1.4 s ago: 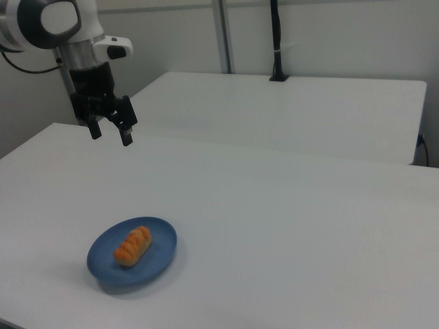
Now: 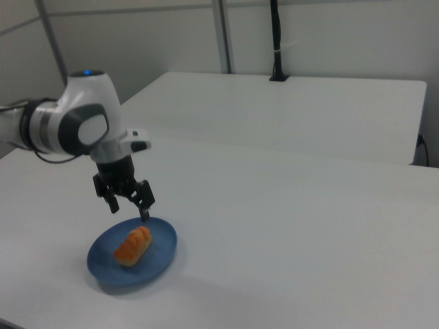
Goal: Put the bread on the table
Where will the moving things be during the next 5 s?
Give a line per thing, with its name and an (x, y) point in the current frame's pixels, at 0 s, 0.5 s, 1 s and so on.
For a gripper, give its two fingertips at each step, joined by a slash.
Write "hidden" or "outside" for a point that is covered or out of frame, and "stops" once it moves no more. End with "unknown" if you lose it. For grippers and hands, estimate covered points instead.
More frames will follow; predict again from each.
golden bread roll: (133, 246) (133, 246) (133, 246) (130, 242) (132, 215) (134, 189) (141, 167) (176, 185) (209, 205) (223, 243) (237, 278)
gripper: (144, 219)/(116, 212) (147, 243)/(119, 235) (143, 252)/(125, 247) (134, 247)/(128, 245) (129, 217)/(123, 215) (122, 169)/(116, 168) (149, 173)/(141, 171) (189, 190)/(180, 189) (217, 212)/(208, 211) (235, 260)/(226, 259) (245, 285)/(232, 282)

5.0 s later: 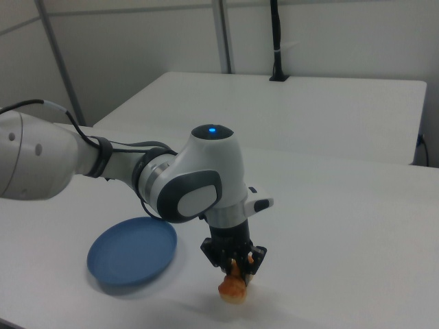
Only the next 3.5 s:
golden bread roll: (237, 278) (242, 285) (248, 293) stops
gripper: (245, 284)/(232, 281) (249, 294)/(234, 291) (261, 295)/(224, 287) (266, 291)/(228, 282) (263, 245)/(223, 237) (252, 191)/(209, 185) (186, 151)/(150, 147) (140, 137)/(109, 133)

